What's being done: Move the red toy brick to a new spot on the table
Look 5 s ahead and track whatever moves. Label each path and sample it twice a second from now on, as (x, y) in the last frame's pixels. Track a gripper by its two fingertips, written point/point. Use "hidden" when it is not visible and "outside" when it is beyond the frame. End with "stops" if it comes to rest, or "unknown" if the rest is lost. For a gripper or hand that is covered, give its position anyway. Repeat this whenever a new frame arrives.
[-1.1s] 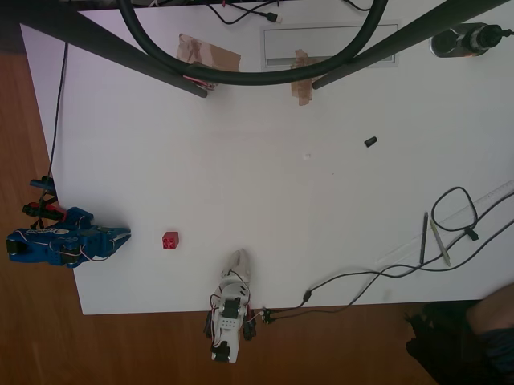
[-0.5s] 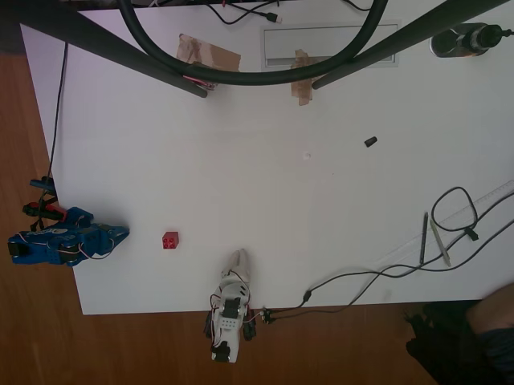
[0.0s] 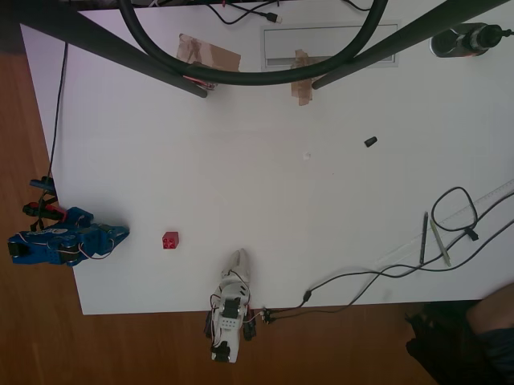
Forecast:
red toy brick: (170, 240) (170, 240) (170, 240) (170, 240) (170, 240) (170, 240) (170, 239) (173, 238) (189, 235) (204, 231) (217, 227)
gripper: (131, 230)/(131, 230) (131, 230)/(131, 230) (131, 230)/(131, 230) (137, 238)/(138, 234) (160, 254)/(161, 236) (167, 256)/(169, 235) (170, 254)/(173, 236) (170, 246)/(171, 236) (184, 246)/(186, 237) (203, 237)/(205, 228) (219, 237)/(221, 229)

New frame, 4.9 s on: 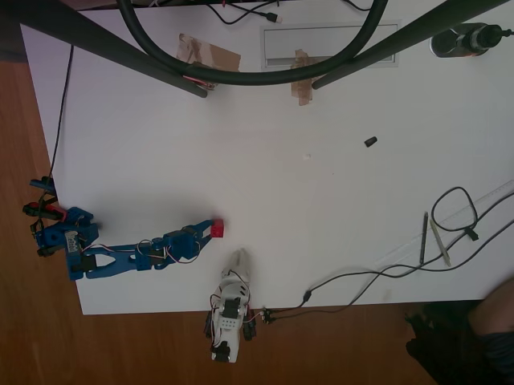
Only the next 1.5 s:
gripper: (217, 236)/(220, 228) (221, 231)/(224, 223) (217, 230)/(223, 218) (181, 254)/(184, 248)

